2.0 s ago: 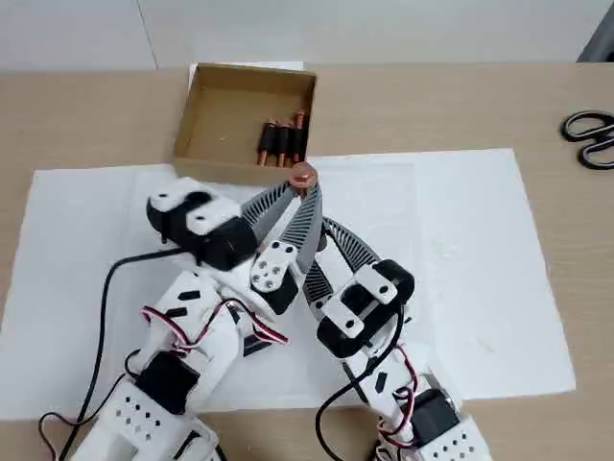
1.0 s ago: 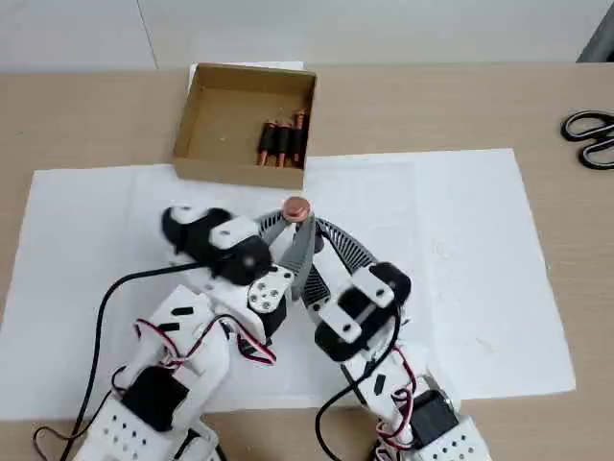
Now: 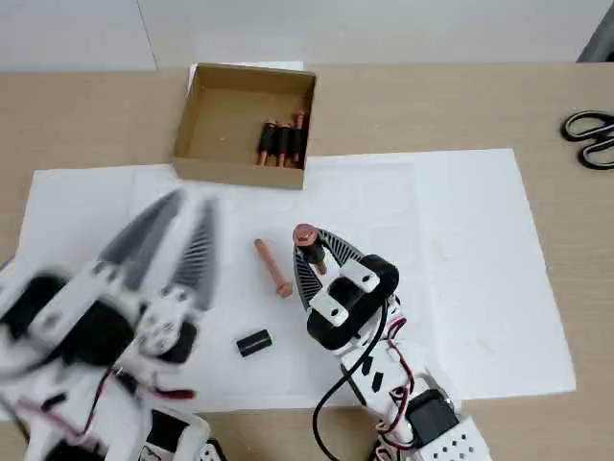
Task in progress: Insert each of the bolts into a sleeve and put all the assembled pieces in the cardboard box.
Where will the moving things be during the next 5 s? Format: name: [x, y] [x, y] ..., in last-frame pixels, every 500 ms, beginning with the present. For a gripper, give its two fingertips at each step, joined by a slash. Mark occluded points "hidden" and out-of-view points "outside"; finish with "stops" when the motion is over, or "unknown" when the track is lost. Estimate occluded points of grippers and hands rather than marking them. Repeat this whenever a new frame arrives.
copper bolt: [312, 249] [332, 239] [341, 200] [283, 147] [261, 111] [255, 104] hidden hidden hidden [219, 149] [219, 149]
black sleeve: [313, 251] [333, 245] [342, 203] [288, 158] hidden hidden hidden hidden hidden [224, 155] [224, 155]
left gripper: [182, 189]/[212, 197] [93, 212]/[99, 212] [102, 239]/[109, 237] [91, 241]/[99, 239] [95, 239]/[102, 237] [95, 239]/[102, 237] [95, 239]/[102, 237] [97, 242]/[104, 240] [103, 250]/[109, 248] stops
right gripper: [296, 245]/[318, 229] [317, 238]/[339, 226] [322, 200]/[344, 190] [272, 154]/[292, 146] [253, 122]/[273, 114] [249, 119]/[270, 114] [249, 132]/[270, 127] [243, 136]/[268, 130] [236, 139]/[268, 131] [243, 132]/[276, 125] [243, 138]/[277, 129]

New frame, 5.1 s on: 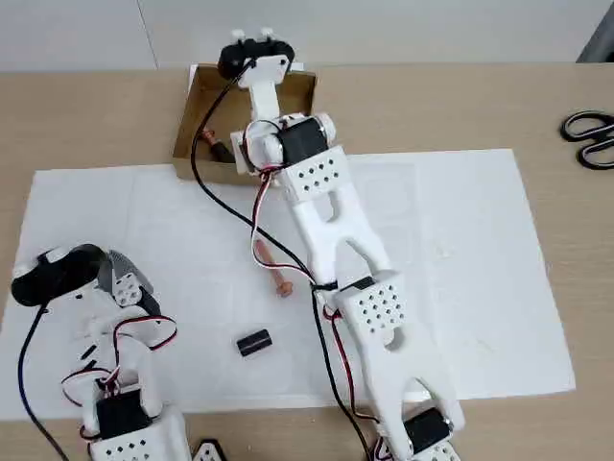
left gripper: [104, 252]/[110, 250] [103, 255]/[110, 254] [106, 263]/[112, 262] [110, 265]/[117, 264] [110, 265]/[117, 264] [70, 290]/[78, 288] [29, 329]/[34, 325] [0, 378]/[0, 373] [0, 380]/[0, 375] [0, 380]/[0, 375] [0, 369]/[0, 364]
right gripper: [243, 140]/[276, 131] [237, 151]/[270, 139] [236, 177]/[268, 162] [237, 232]/[264, 212] [239, 295]/[258, 270] [238, 323]/[254, 296] [236, 339]/[251, 312] [235, 352]/[248, 325] [244, 356]/[252, 329] [244, 356]/[249, 335] [241, 333]/[248, 315]

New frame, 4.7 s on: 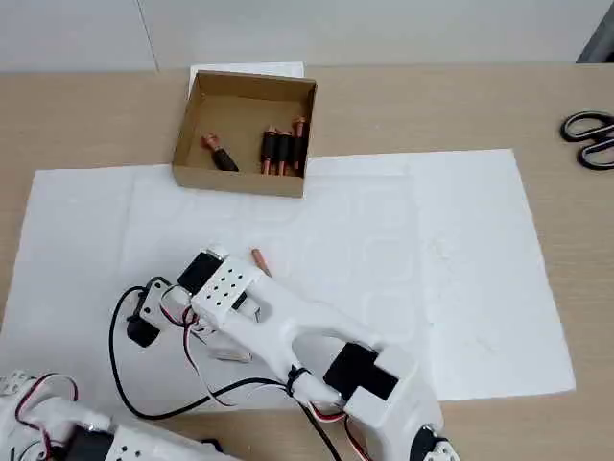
black sleeve: hidden hidden hidden [340, 213] [373, 250] hidden hidden hidden hidden hidden hidden
left gripper: [0, 380]/[0, 375] [0, 362]/[0, 356] [84, 296]/[91, 293] [131, 254]/[139, 252] [160, 253]/[167, 256] [180, 258]/[185, 266] [197, 263]/[201, 276] [220, 261]/[223, 287] [249, 245]/[243, 277] [266, 250]/[257, 280] [277, 260]/[268, 286]
right gripper: [244, 354]/[248, 336] [240, 318]/[247, 300] [276, 250]/[291, 235] [320, 224]/[341, 211] [364, 257]/[384, 244] [397, 269]/[417, 258] [426, 272]/[448, 265] [443, 274]/[466, 269] stops

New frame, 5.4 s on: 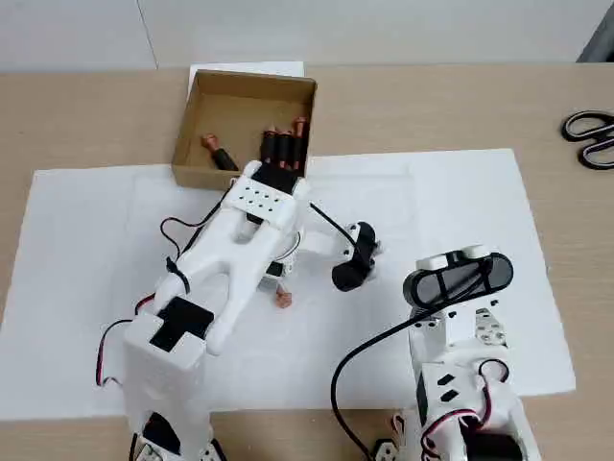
copper bolt: [273, 279] [279, 273] [283, 269] hidden hidden [226, 168] [204, 172] [201, 173] [230, 188] [255, 201] [274, 174]
black sleeve: hidden hidden hidden hidden hidden [376, 249] [355, 240] [347, 228] [334, 226] [318, 235] [321, 234]
left gripper: [281, 270]/[272, 286] [287, 270]/[278, 284] [288, 261]/[282, 273] [266, 214]/[270, 225] [244, 167]/[258, 177] [221, 157]/[241, 163] [193, 154]/[219, 159] [178, 161]/[213, 160] [202, 182]/[239, 170] [226, 192]/[265, 183] [248, 164]/[284, 157]
right gripper: [443, 274]/[466, 269] [443, 273]/[466, 268] [439, 271]/[462, 266] [420, 267]/[443, 260] [402, 262]/[424, 254] [364, 250]/[386, 239] [341, 238]/[364, 226] [332, 224]/[356, 212] [318, 223]/[341, 210] [302, 233]/[324, 219] [306, 232]/[328, 217]

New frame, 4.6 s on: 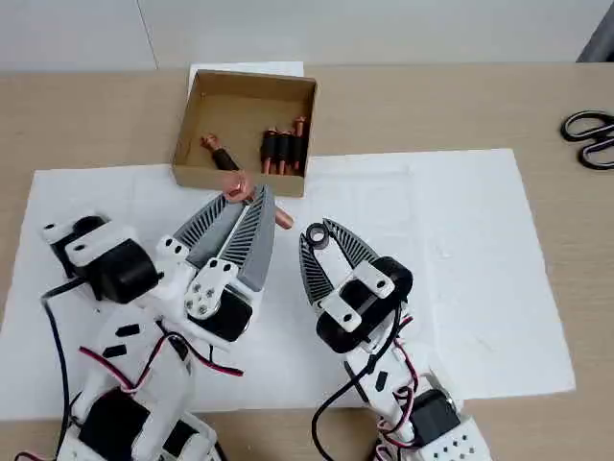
copper bolt: [256, 202] [278, 167] [305, 187] [318, 202] [319, 203] [318, 203] [317, 204] [315, 204] [317, 207] [318, 211] [316, 219]
black sleeve: [318, 235] [322, 233] [330, 233] [332, 234] [332, 232] [329, 230] [325, 229] stops
left gripper: [227, 192]/[267, 183] [253, 158]/[288, 150] [280, 174]/[316, 167] [296, 183]/[328, 182] [299, 183]/[330, 183] [299, 182]/[330, 183] [298, 182]/[329, 185] [298, 182]/[329, 186] [301, 183]/[332, 189] [305, 187]/[335, 194] [302, 195]/[332, 204]
right gripper: [302, 233]/[324, 219] [307, 231]/[329, 217] [315, 230]/[337, 215] [317, 231]/[339, 217] [318, 229]/[339, 215] [315, 228]/[337, 214] [311, 228]/[333, 214] stops

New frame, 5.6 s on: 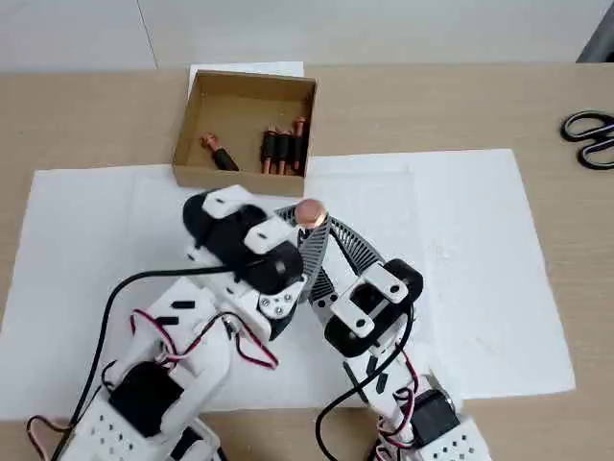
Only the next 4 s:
left gripper: [298, 206]/[329, 215] [298, 209]/[329, 218] [298, 212]/[328, 221] [298, 214]/[331, 227] [298, 215]/[345, 242] [299, 215]/[359, 257] [298, 213]/[362, 262] [295, 188]/[339, 218] [268, 160]/[286, 169]

